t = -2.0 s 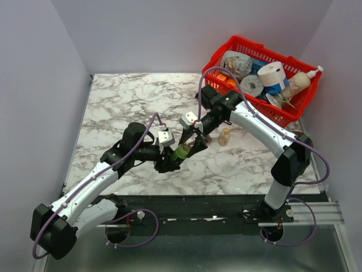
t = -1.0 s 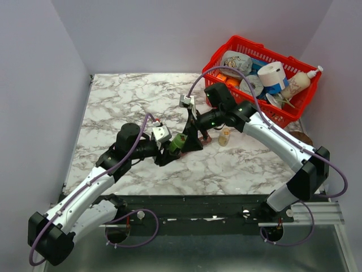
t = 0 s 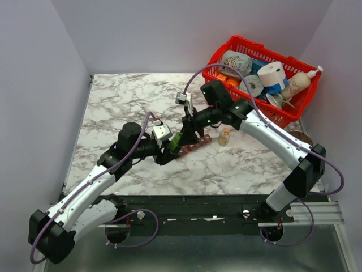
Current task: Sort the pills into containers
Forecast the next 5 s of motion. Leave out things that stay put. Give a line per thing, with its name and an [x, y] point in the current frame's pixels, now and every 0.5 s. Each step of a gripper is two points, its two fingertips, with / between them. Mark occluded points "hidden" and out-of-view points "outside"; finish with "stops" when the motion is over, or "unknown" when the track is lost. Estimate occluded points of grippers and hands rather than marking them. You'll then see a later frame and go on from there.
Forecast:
green pill bottle with black label: [174, 146] [177, 154] [176, 151] [175, 151] [176, 151] [175, 154] [174, 155] [174, 142] [164, 117] [155, 99] [159, 91]
green bottle cap: [179, 138] [183, 147] [182, 144] [181, 144] [187, 145] [203, 153] [217, 160] hidden [223, 159] stops
robot's left gripper: [176, 146]/[180, 155] [179, 154]/[181, 164] [178, 151]/[181, 162] [178, 149]/[181, 160] [180, 153]/[182, 163] [182, 156]/[183, 166] [175, 152]/[178, 163] [178, 140]/[182, 150] [169, 109]/[173, 119] [164, 91]/[161, 97] [159, 87]/[168, 97]
robot's right gripper: [178, 145]/[179, 136] [186, 154]/[179, 142] [183, 153]/[178, 143] [184, 151]/[178, 140] [189, 152]/[182, 141] [193, 146]/[187, 134] [221, 170]/[221, 160] [221, 167]/[223, 152] [218, 151]/[223, 132] [219, 151]/[225, 133] [220, 152]/[225, 134]

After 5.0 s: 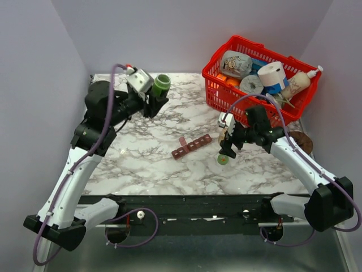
green pill bottle with black label: [159, 91] [166, 134] [166, 124] [164, 117] [162, 109] [172, 141] [177, 148] [176, 151] stops
robot's left gripper: [159, 88]/[168, 97] [165, 139]/[169, 150] [171, 113]/[175, 121] [153, 83]/[161, 100] [165, 103]/[171, 115] [176, 141]/[179, 150] [178, 148]/[181, 157] [174, 153]/[177, 161] stops
robot's right gripper: [220, 152]/[225, 134] [220, 151]/[226, 134] [221, 150]/[228, 134] [221, 151]/[227, 134] [220, 151]/[227, 135] [223, 145]/[231, 129] [226, 142]/[235, 127] [226, 143]/[236, 128] stops

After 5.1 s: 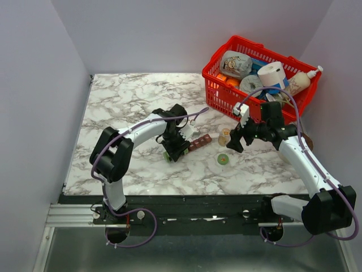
green pill bottle with black label: [176, 154] [177, 152] [178, 151] [178, 151] [179, 150] [179, 149] [179, 149] [179, 149] [179, 149] [177, 150] [175, 146]

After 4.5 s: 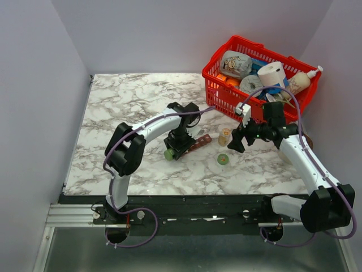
green pill bottle with black label: [177, 150] [175, 146] [174, 140] [176, 127] [176, 106] [176, 110] [175, 133] [174, 151] [176, 151] stops
robot's left gripper: [171, 153]/[178, 159] [172, 150]/[178, 157] [174, 139]/[180, 149] [178, 124]/[183, 135] [184, 96]/[181, 100] [172, 123]/[177, 125] [169, 148]/[175, 151] [170, 154]/[176, 160] stops

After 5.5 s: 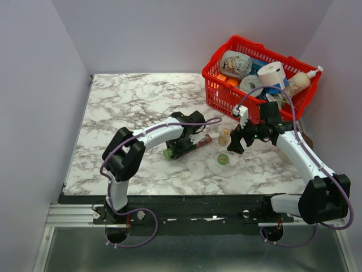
green pill bottle with black label: [178, 151] [178, 150] [179, 150] [179, 150] [179, 149] [179, 149] [180, 149] [179, 150] [177, 149] [175, 140] [172, 131]
robot's left gripper: [170, 151]/[175, 159] [171, 149]/[175, 158] [171, 148]/[175, 157] [171, 148]/[175, 157] [171, 147]/[174, 157] [170, 146]/[173, 156] [171, 145]/[173, 155] [171, 147]/[173, 156] [170, 146]/[174, 156] [170, 140]/[177, 148] [175, 129]/[180, 139]

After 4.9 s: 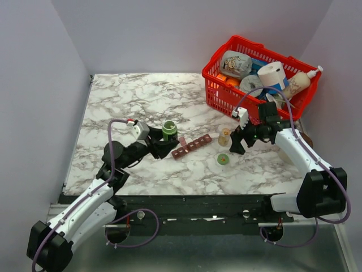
green pill bottle with black label: [170, 133] [178, 121] [184, 123] [187, 131] [179, 147] [176, 151] [177, 150] [178, 149] stops
robot's left gripper: [173, 131]/[179, 140] [184, 119]/[185, 126] [193, 124]/[189, 130] [194, 119]/[198, 128] [172, 153]/[175, 162] [170, 153]/[173, 162] [171, 149]/[174, 158] [171, 147]/[174, 156] stops

